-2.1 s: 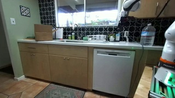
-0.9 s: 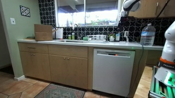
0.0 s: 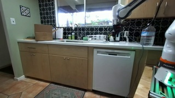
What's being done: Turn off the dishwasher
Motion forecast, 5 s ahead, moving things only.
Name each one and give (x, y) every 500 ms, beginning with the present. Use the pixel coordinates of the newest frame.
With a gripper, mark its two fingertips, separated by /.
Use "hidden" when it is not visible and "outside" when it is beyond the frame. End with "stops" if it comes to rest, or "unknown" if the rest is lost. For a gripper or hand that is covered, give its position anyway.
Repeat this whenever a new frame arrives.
gripper: (117, 37)/(115, 39) (114, 42)/(111, 47) (110, 46)/(108, 51) (105, 47)/(104, 53) (105, 48)/(103, 53) (104, 49)/(103, 55) (104, 53)/(103, 56) (101, 54)/(101, 54) stops

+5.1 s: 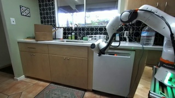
gripper: (101, 54)/(101, 54) (102, 54)/(102, 54) (102, 54)/(102, 54) (101, 54)/(101, 54) (102, 54)/(102, 54) (102, 54)/(102, 54) (102, 54)/(102, 54) (102, 54)/(102, 54) (102, 53)/(102, 53) (104, 49)/(104, 52) (108, 44)/(106, 47)

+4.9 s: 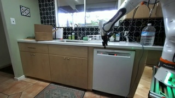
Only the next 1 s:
gripper: (107, 46)/(105, 48) (110, 42)/(108, 43) (115, 38)/(113, 40)

